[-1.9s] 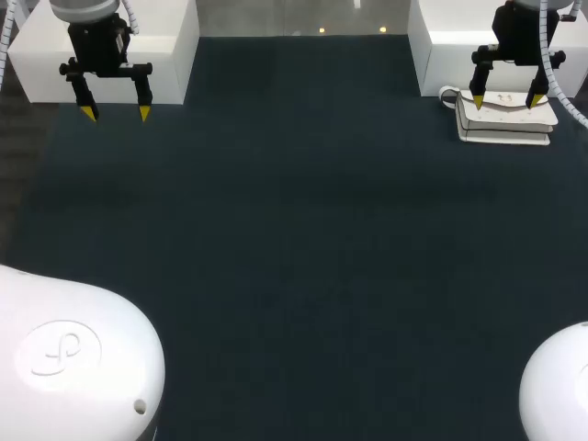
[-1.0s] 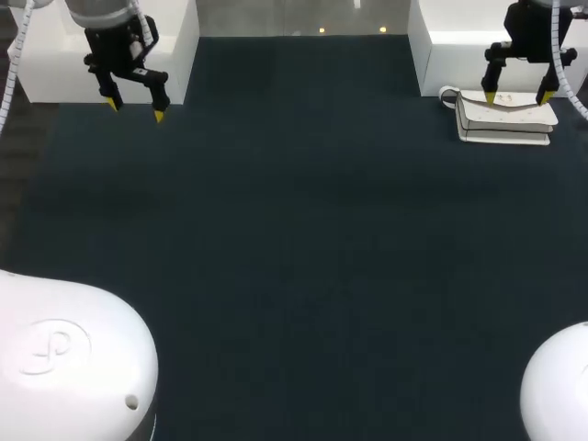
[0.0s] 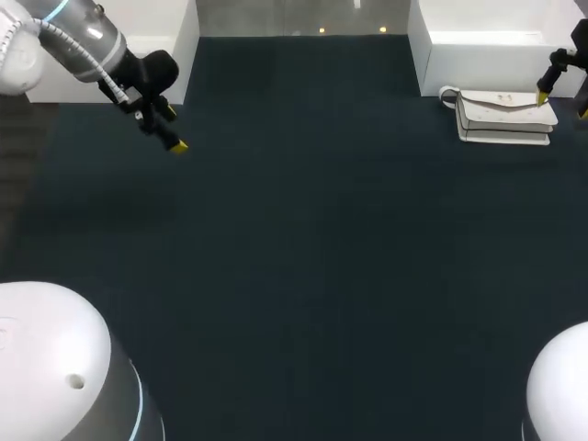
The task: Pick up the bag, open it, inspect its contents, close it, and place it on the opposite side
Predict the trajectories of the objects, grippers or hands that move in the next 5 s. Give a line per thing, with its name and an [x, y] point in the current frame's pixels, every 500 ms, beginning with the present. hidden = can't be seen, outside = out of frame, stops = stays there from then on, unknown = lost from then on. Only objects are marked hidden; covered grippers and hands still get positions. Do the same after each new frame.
white handbag: [504, 117] [504, 117] [504, 117] [504, 117] [504, 117] [504, 117] [504, 117] [504, 117] [503, 117] [496, 119] [484, 124]
robot's left gripper: [175, 130] [189, 139] [198, 145] [203, 143] [209, 142] stops
robot's right gripper: [564, 106] [566, 106] [567, 105] [567, 104] [567, 104] [567, 108] [558, 111] [554, 113] [550, 113] [545, 117] [532, 121]

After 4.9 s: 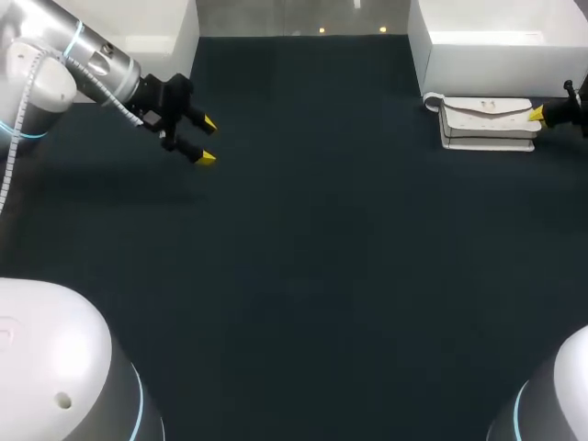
white handbag: [487, 122] [470, 131] [449, 140] [427, 150] [404, 163] [378, 166] [355, 164] [337, 160] [330, 161] stops
robot's right gripper: [535, 120] [518, 125] [496, 133] [475, 138] [453, 153] [429, 161] [403, 164] [383, 158] [377, 158] stops

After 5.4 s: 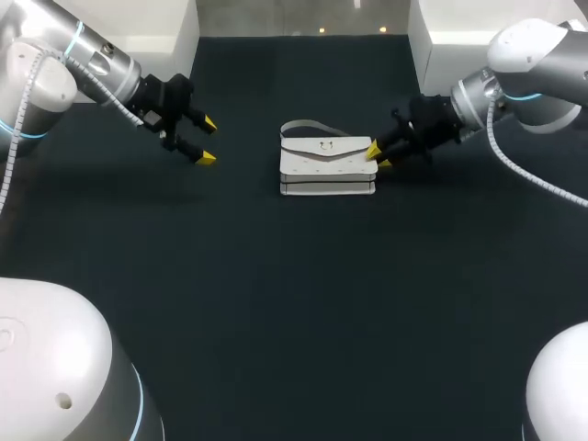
white handbag: [327, 163] [325, 163] [320, 163] [306, 163] stops
robot's left gripper: [209, 141] [209, 141] [209, 141] [209, 141] [209, 141] [209, 141] [209, 141] [215, 135] [232, 117] [247, 118] [254, 118]
robot's right gripper: [376, 159] [373, 160] [365, 157] [352, 159] [347, 157] [351, 156] [369, 138] [373, 119] [376, 112] [376, 125] [372, 131]

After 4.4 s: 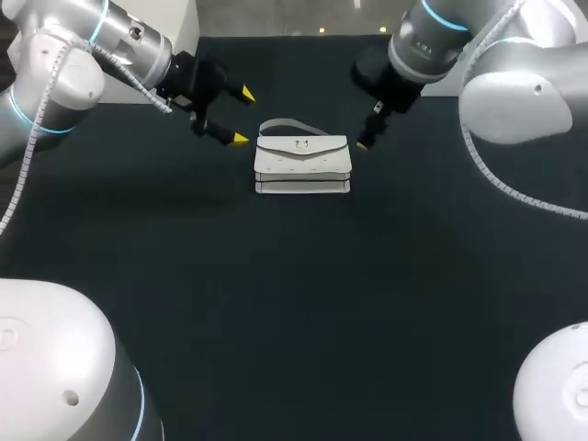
robot's left gripper: [244, 117] [253, 118] [257, 118] [263, 120] [263, 119] [264, 120] [264, 123] [265, 123] [266, 126] [270, 131] [277, 142]
robot's right gripper: [376, 125] [373, 131] [365, 130] [356, 149] [344, 164] [333, 173] stops

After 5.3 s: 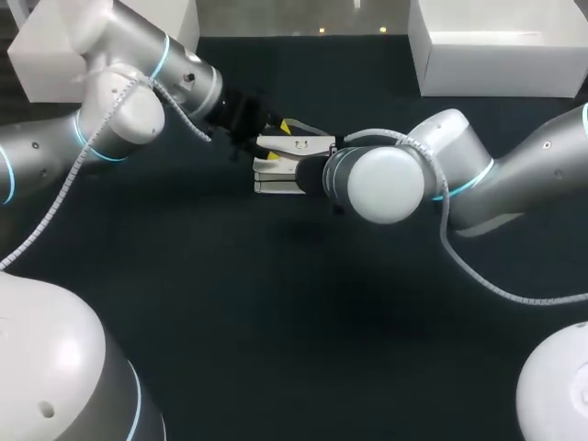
robot's left gripper: [280, 142] [281, 147] [285, 147] [287, 146] [288, 142] [287, 126] [284, 118] [284, 127] stops

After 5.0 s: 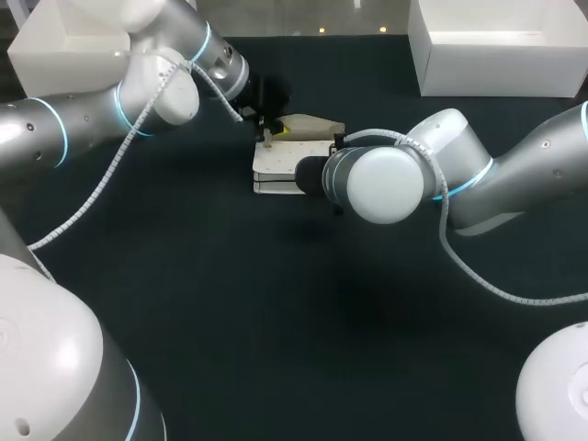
white handbag: [300, 155] [301, 154] [303, 150] [305, 143] [304, 140] [305, 140] [304, 137] [305, 133] [307, 127] [308, 123] [309, 129]
robot's left gripper: [285, 127] [286, 125] [288, 114] [291, 100] [290, 95] [288, 94] [288, 92] [285, 87] [286, 85] [288, 88] [287, 93]
robot's right gripper: [330, 170] [331, 169] [336, 162] [343, 144] [340, 126] [338, 116] [334, 114] [330, 122] [331, 129] stops

